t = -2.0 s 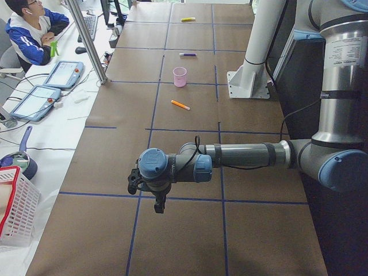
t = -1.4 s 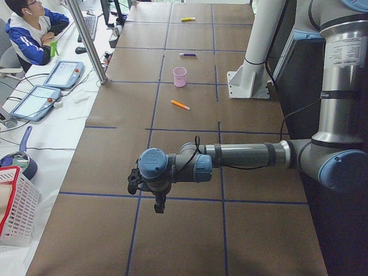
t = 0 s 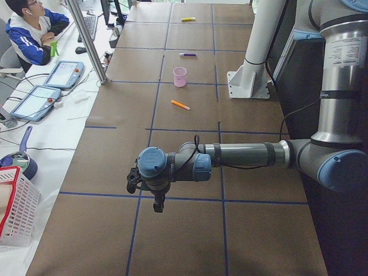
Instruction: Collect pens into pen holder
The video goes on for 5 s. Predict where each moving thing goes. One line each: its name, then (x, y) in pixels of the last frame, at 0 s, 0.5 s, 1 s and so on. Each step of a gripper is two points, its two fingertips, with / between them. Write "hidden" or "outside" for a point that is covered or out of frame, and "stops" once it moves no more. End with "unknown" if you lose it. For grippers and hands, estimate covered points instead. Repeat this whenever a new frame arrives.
robot's left gripper: (162, 207)/(165, 185) (157, 200)/(162, 179) (153, 176)/(161, 158) (157, 159)/(164, 144) (157, 159)/(164, 145) (155, 168)/(160, 154) (161, 167)/(165, 153) (165, 167)/(170, 154) (166, 168)/(170, 156) (168, 165)/(169, 160) (167, 162)/(168, 159)
robot's right gripper: outside (180, 1)/outside (179, 6)/(180, 2) stops

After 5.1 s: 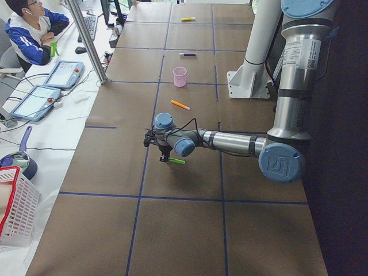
green pen: (174, 160) (167, 129) (160, 97) (167, 73) (171, 68) (174, 64) (175, 64) (174, 66) (176, 70) (178, 73) hidden
robot's left gripper: (167, 160)/(167, 157) (159, 130)/(160, 128) (153, 93)/(154, 91) (160, 69)/(162, 67) (171, 54)/(173, 52) (174, 54)/(176, 52) (169, 58)/(171, 56) (168, 62)/(169, 60) (172, 65)/(173, 63) (172, 67)/(175, 63) (167, 64)/(176, 54)

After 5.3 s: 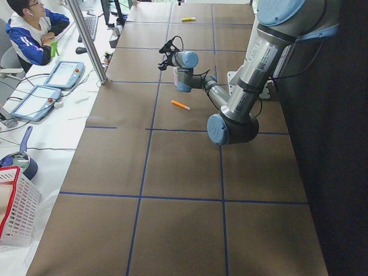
yellow pen: (188, 19) (188, 19) (188, 19) (188, 19) (188, 19) (188, 19) (187, 18) (185, 18) (177, 20) (169, 23) (164, 27)
robot's left gripper: (159, 65)/(168, 55) (152, 74)/(161, 63) (152, 76)/(161, 66) (152, 78)/(161, 67) (152, 79)/(161, 68) (152, 79)/(161, 68) (152, 79)/(161, 69) (152, 81)/(161, 70) (156, 93)/(164, 82) (158, 100)/(165, 89) (157, 103)/(165, 93)
robot's right gripper: (179, 7)/(179, 3) (181, 14)/(179, 10) (184, 20)/(181, 16) (185, 21)/(182, 17) (184, 22)/(182, 19) (184, 22)/(183, 20) (184, 22)/(184, 21) (180, 19)/(179, 18) (169, 8)/(168, 7) (158, 5)/(158, 4) (158, 24)/(158, 24)

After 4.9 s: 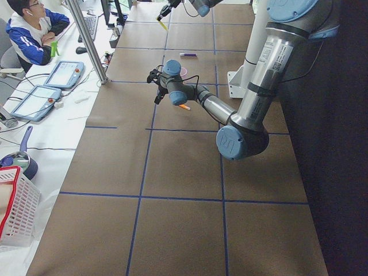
yellow pen: (163, 25) (172, 45) (174, 53) (176, 61) (178, 69) hidden hidden hidden hidden hidden hidden
robot's left gripper: (157, 103)/(165, 93) (157, 105)/(164, 94) (157, 107)/(164, 96) (157, 109)/(164, 98) (157, 109)/(164, 98) (157, 108)/(164, 98) (158, 105)/(166, 95) (166, 104)/(173, 94) (172, 105)/(178, 95) (173, 107)/(179, 98) (174, 106)/(178, 100)
robot's right gripper: (157, 20)/(157, 20) (167, 41)/(167, 40) (169, 49)/(169, 48) (170, 58)/(169, 57) (173, 63)/(172, 62) (177, 65)/(173, 60) (174, 59)/(170, 52) (173, 51)/(170, 43) (174, 44)/(173, 36) stops

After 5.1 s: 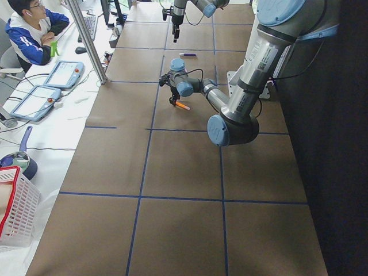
orange pen: (181, 105) (181, 105) (180, 103) (179, 95) (173, 76) (170, 63) (174, 65) hidden hidden hidden hidden
robot's left gripper: (174, 106)/(178, 100) (175, 106)/(178, 101) (176, 105)/(177, 103) (173, 94)/(174, 92) (168, 69)/(170, 67) (164, 59)/(166, 56) (169, 56)/(170, 54) (170, 60)/(172, 58) (169, 63)/(171, 61) (168, 65)/(170, 64) (167, 68)/(173, 62)

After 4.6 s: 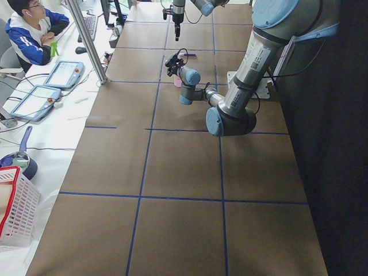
robot's left gripper: (168, 66)/(170, 64) (167, 69)/(173, 61) (165, 68)/(172, 59) (156, 75)/(165, 64) (151, 86)/(159, 74) (147, 94)/(155, 81) (147, 96)/(155, 84) stops
robot's right gripper: (177, 42)/(176, 35) (177, 41)/(176, 35) (177, 42)/(176, 35) (180, 46)/(179, 39) (180, 53)/(179, 46) (181, 54)/(180, 48) (182, 56)/(181, 49) (182, 58)/(182, 52) (183, 58)/(183, 53) stops

